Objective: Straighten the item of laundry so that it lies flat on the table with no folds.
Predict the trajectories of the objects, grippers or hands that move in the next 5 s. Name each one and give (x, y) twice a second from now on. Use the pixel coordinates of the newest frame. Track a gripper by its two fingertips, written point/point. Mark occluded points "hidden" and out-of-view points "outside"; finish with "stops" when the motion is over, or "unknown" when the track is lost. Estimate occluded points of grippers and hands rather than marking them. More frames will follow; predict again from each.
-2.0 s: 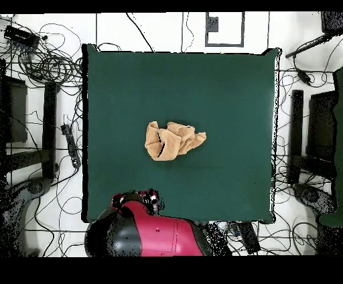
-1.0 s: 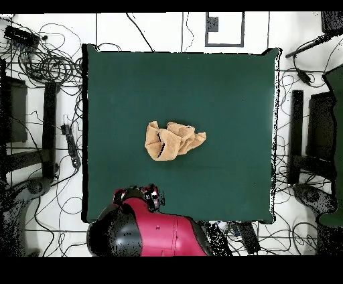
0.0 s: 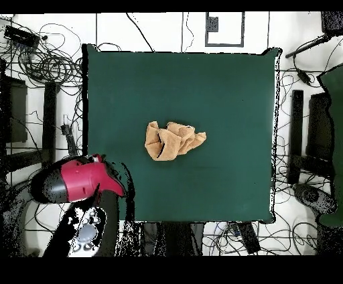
gripper: (93, 159)/(103, 157) (89, 148)/(100, 147) (96, 143)/(107, 142) (117, 133)/(129, 134) (122, 134)/(134, 135) (131, 136)/(142, 137) (140, 132)/(151, 134) stops

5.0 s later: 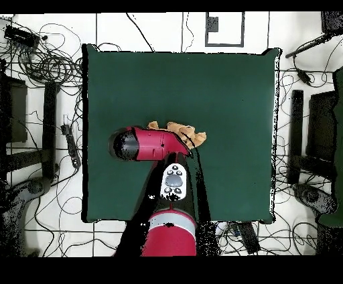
gripper: (141, 133)/(151, 133) (140, 130)/(150, 131) (144, 130)/(154, 130) (152, 130)/(163, 131) (156, 128)/(167, 128) (163, 129)/(174, 129) (167, 130)/(177, 130) (167, 130)/(177, 130) (163, 130)/(173, 130) (160, 134)/(171, 133) (162, 133)/(172, 133)

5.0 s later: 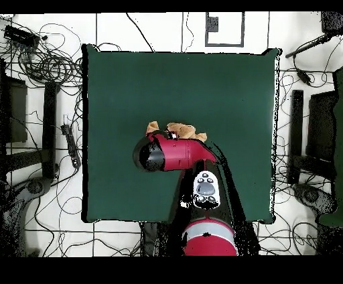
tan towel: (173, 141) (173, 141) (173, 142) (173, 142) (173, 142) (172, 144) (172, 146) (172, 148) stops
gripper: (162, 134)/(172, 133) (162, 136)/(172, 135) (162, 138)/(172, 137) (161, 137)/(172, 137) (161, 138)/(172, 137) (161, 142)/(171, 142) (160, 151)/(170, 151) (160, 153)/(170, 153) (161, 153)/(171, 153) stops

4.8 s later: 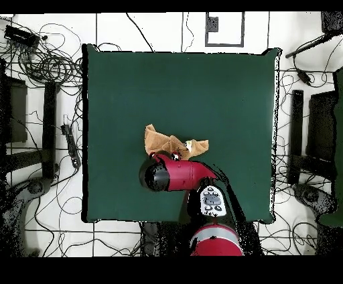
tan towel: (173, 149) (173, 149) (173, 149) (173, 149) (173, 151) (176, 157) (180, 165) (181, 170) (181, 172) (181, 174) (181, 175)
gripper: (163, 154)/(173, 154) (163, 154)/(173, 154) (168, 154)/(168, 154) (168, 154)/(168, 154) (169, 155)/(169, 155) (178, 166)/(178, 166) (180, 183)/(180, 183) (181, 194)/(181, 194) (179, 199)/(179, 199) (172, 201)/(172, 201) (169, 201)/(169, 201)

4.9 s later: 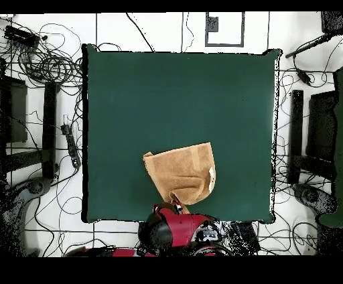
tan towel: (181, 175) (181, 176) (181, 176) (181, 176) (181, 177) (181, 177) (181, 180) (180, 183) (179, 185) stops
gripper: (171, 202)/(171, 202) (168, 201)/(168, 201) (171, 203)/(171, 203) (169, 204)/(169, 204) (169, 204)/(169, 204) (169, 204)/(169, 204) (168, 207)/(168, 207) (165, 214)/(165, 214) (164, 217)/(164, 217) stops

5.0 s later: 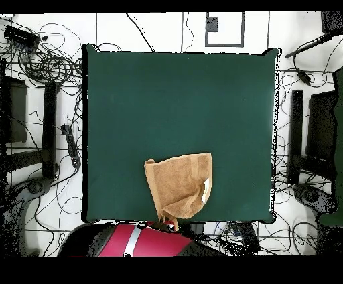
gripper: (163, 219)/(163, 219) (163, 219)/(163, 219) (163, 219)/(163, 219) (158, 219)/(168, 219) (158, 219)/(168, 219) (159, 222)/(169, 221) (166, 225)/(177, 226) (168, 215)/(180, 216) (170, 193)/(182, 194) (170, 183)/(181, 184) (169, 179)/(181, 180)

